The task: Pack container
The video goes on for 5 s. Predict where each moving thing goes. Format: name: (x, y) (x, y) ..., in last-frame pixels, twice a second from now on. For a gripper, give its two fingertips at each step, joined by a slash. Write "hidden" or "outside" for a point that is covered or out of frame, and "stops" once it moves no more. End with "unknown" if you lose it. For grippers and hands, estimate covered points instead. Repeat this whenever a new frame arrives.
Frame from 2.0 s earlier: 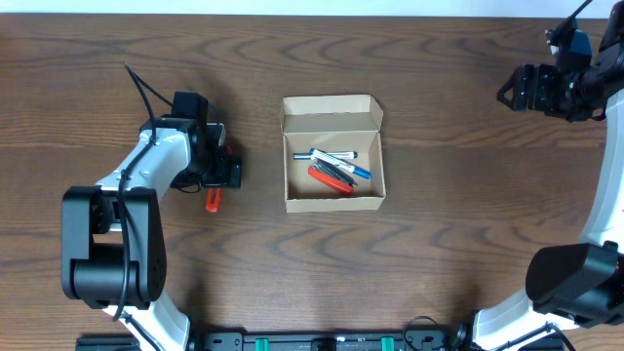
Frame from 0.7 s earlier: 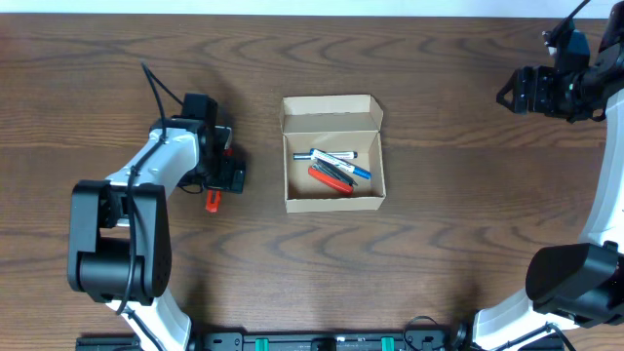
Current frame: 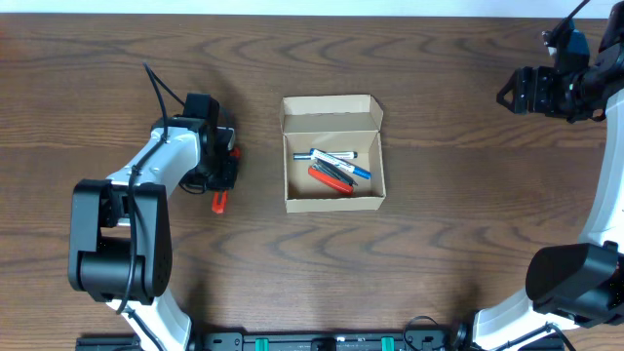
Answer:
red utility knife: (226, 179) (233, 151) (287, 145) (329, 143) (328, 157) (325, 169) stops
robot's left gripper: (221, 187)/(224, 187) (230, 150)/(233, 150) (306, 134)/(308, 137) (318, 138)/(319, 141) (319, 158)/(319, 161) (321, 168)/(322, 175) (314, 162)/(320, 188) (277, 118)/(298, 162) (124, 110)/(177, 118) (132, 147)/(180, 145) (148, 157)/(194, 156)

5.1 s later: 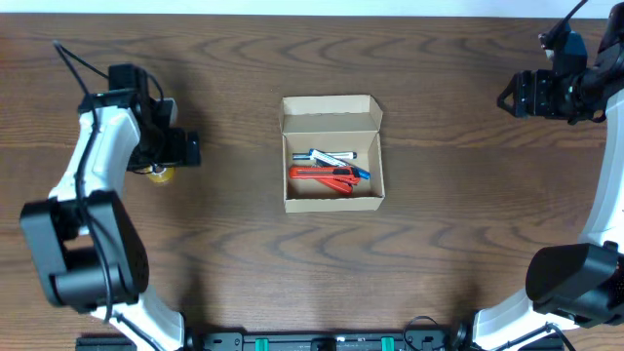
yellow tape roll: (159, 169) (159, 169) (159, 169) (160, 170) (174, 172) (184, 175) (238, 127) hidden hidden hidden hidden
robot's left gripper: (153, 163)/(198, 160) (158, 164)/(201, 162) (161, 168)/(204, 165) (164, 172)/(205, 169) (182, 172)/(191, 172) (191, 176)/(193, 176) (226, 110)/(227, 111) (309, 138)/(309, 139) (319, 152)/(319, 153) (317, 175)/(317, 178) (309, 160)/(314, 185)

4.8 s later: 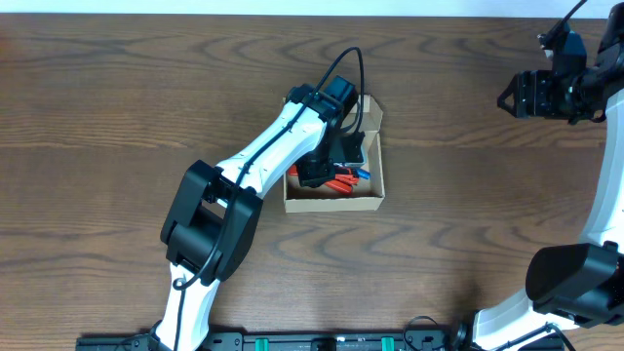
robot's left gripper: (312, 165)/(316, 186) (305, 126)/(314, 170) (223, 75)/(265, 108) (169, 38)/(207, 33) (183, 54)/(184, 48) (209, 100)/(209, 99) (235, 115)/(235, 115) (240, 115)/(240, 115) (261, 113)/(261, 113) (262, 123)/(262, 123) (262, 124)/(262, 123)
robot's right gripper: (501, 101)/(537, 104) (501, 99)/(538, 102) (510, 55)/(544, 61) outside/(490, 6) (452, 59)/(452, 59) (429, 116)/(429, 116) (406, 117)/(406, 117) (403, 112)/(403, 112) (396, 125)/(396, 125) (388, 126)/(388, 126) (388, 126)/(388, 126)

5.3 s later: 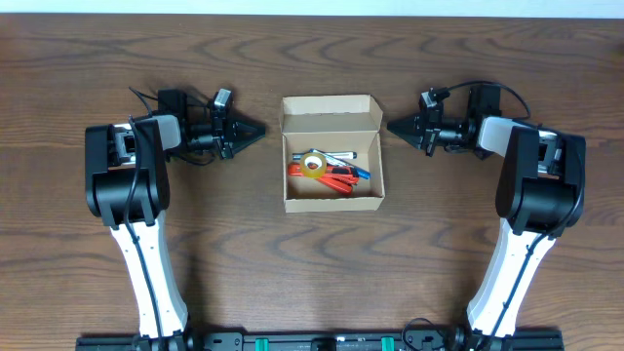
robot's left gripper: (264, 133)/(263, 133) (263, 132)/(263, 132) (266, 121)/(266, 121) (281, 107)/(281, 107) (275, 105)/(275, 105) (272, 118)/(272, 118) (272, 126)/(272, 126) stops
robot's right gripper: (388, 126)/(388, 126) (389, 125)/(389, 125) (390, 116)/(390, 116) (391, 114)/(391, 114) (390, 117)/(390, 117) (389, 121)/(389, 121) (378, 134)/(378, 134) (379, 136)/(379, 136) (369, 126)/(369, 126) (366, 123)/(366, 123) (366, 119)/(366, 119)

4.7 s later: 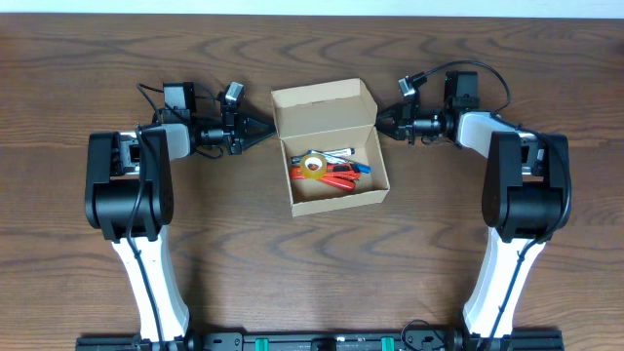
cardboard box with hinged lid: (330, 149) (329, 145) (327, 137) (329, 148) (331, 162) (332, 171) stops
robot's left gripper: (275, 130)/(275, 129) (275, 130)/(275, 129) (275, 128)/(275, 128) (275, 103)/(275, 103) (289, 108)/(289, 108) (283, 156)/(283, 156) (197, 156)/(230, 159) (142, 155)/(184, 155) (138, 155)/(181, 155) stops
robot's right gripper: (366, 121)/(366, 121) (366, 118)/(366, 118) (369, 106)/(369, 106) (370, 97)/(370, 97) (367, 105)/(367, 105) (383, 133)/(383, 133) (379, 152)/(381, 151) (349, 157)/(349, 157) (344, 169)/(344, 169) (342, 178)/(342, 178) (338, 184)/(338, 184)

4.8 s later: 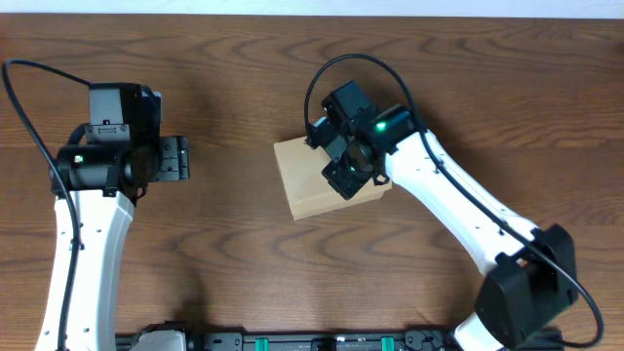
robot's left gripper: (137, 155)/(180, 155) (137, 156)/(181, 156) (131, 154)/(182, 154) (86, 122)/(146, 119) (109, 160)/(163, 156) (127, 191)/(185, 199) (135, 200)/(194, 206) (141, 186)/(200, 196) (132, 172)/(192, 181) (115, 161)/(176, 167) (123, 194)/(180, 203)
robot's right gripper: (340, 180)/(340, 180) (335, 181)/(335, 181) (344, 122)/(365, 112) (461, 69)/(505, 66) (473, 149)/(515, 147) (463, 190)/(502, 190) (464, 189)/(501, 190) (468, 185)/(501, 187) (464, 182)/(497, 182) (463, 181)/(496, 181) (448, 177)/(500, 176)

